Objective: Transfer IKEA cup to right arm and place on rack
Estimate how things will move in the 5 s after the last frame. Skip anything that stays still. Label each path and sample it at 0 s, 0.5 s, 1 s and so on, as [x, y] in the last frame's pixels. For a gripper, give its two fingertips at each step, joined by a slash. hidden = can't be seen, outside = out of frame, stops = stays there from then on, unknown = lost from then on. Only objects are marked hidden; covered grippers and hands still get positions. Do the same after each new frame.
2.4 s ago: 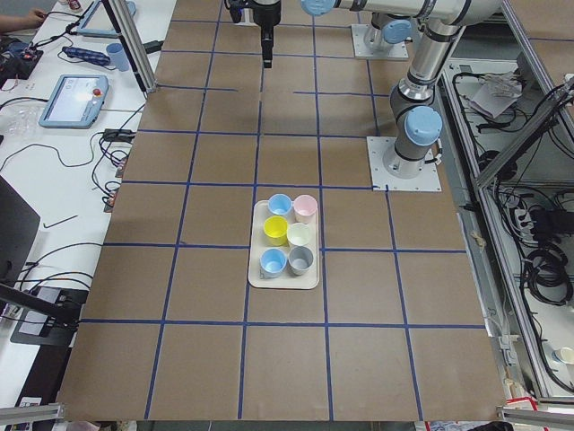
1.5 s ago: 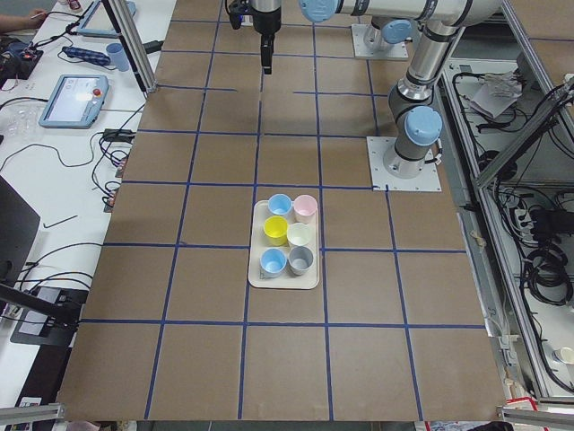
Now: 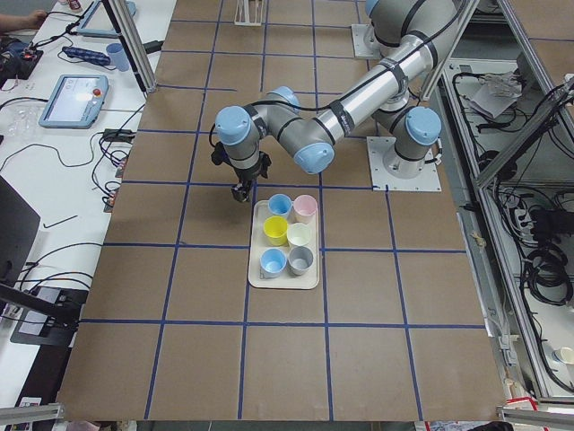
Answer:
light blue plastic cup: [280, 207] [280, 207] [280, 207] [280, 207] [280, 207] [281, 207] [278, 204] [271, 195] [265, 149] [259, 93] [253, 37]
robot's left gripper: [249, 200]/[265, 178] [253, 207]/[271, 189] [255, 211]/[275, 195] [258, 216]/[278, 200] [263, 221]/[284, 206] [265, 221]/[283, 207] [271, 215]/[272, 213] [263, 205]/[264, 205] [249, 159]/[249, 158] [243, 93]/[243, 92] [250, 50]/[250, 49]

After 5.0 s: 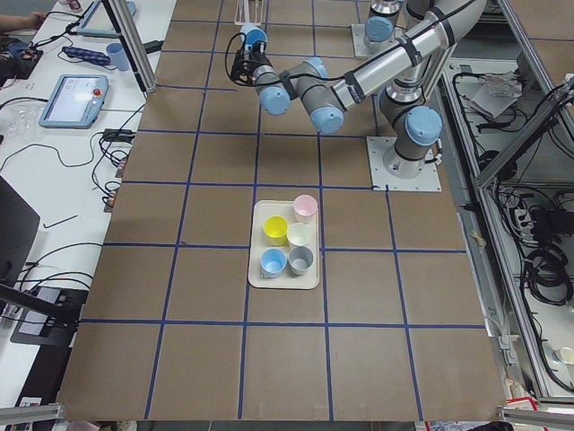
light blue plastic cup: [253, 37] [268, 11] hidden hidden hidden hidden hidden hidden hidden hidden hidden
robot's left gripper: [250, 50]/[250, 49] [268, 14]/[268, 13] outside outside outside outside outside outside outside outside outside

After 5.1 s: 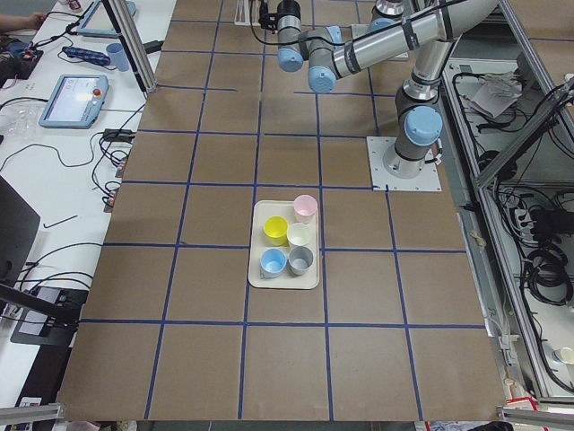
robot's left gripper: outside outside [279, 37]/[280, 14] [271, 83]/[272, 60] [266, 83]/[271, 64] [267, 72]/[273, 55] [266, 72]/[269, 52] stops

